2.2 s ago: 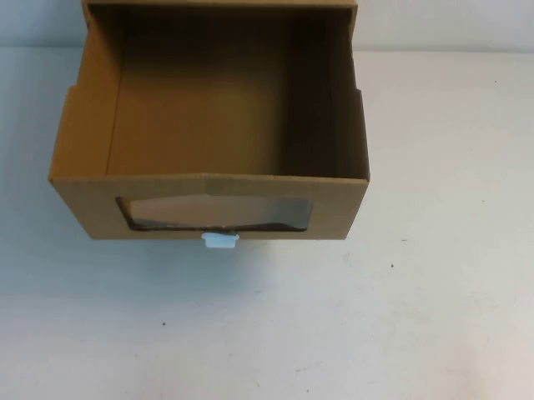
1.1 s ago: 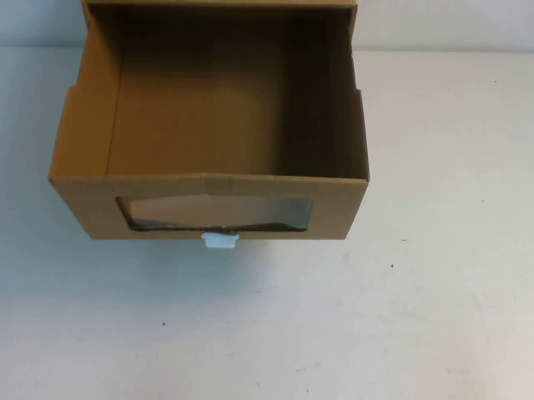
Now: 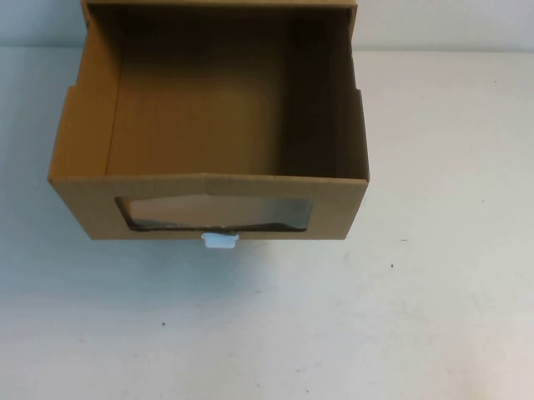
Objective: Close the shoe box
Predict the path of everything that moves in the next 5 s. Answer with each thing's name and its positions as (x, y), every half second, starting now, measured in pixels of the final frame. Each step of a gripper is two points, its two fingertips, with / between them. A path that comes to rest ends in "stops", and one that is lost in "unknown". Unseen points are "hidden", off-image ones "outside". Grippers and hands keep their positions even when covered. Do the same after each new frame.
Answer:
right gripper: outside outside outside outside outside outside outside outside (376, 229)/(380, 247) (279, 224)/(286, 242) (220, 209)/(228, 227)

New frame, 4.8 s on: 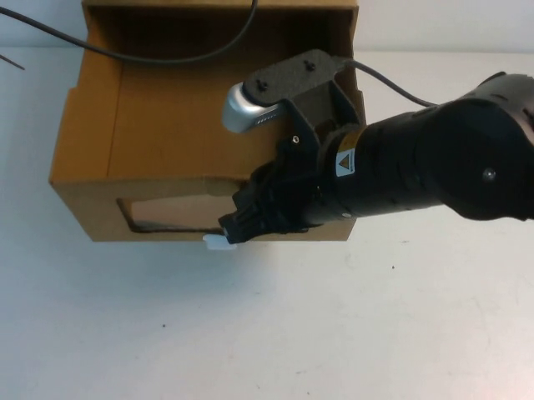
brown cardboard shoe box drawer: (212, 123) (214, 114) (216, 93) (216, 84) (215, 80) (216, 74) (219, 69) (220, 67) (219, 63) (219, 63) (219, 56)
right gripper: (221, 221)/(229, 239) (219, 190)/(226, 208) (218, 130)/(224, 148) (231, 116)/(237, 134) (229, 94)/(235, 113) (238, 64)/(244, 83) (241, 45)/(244, 63) (240, 36)/(243, 53) (235, 33)/(238, 50) (238, 34)/(240, 52) (258, 3)/(260, 21)

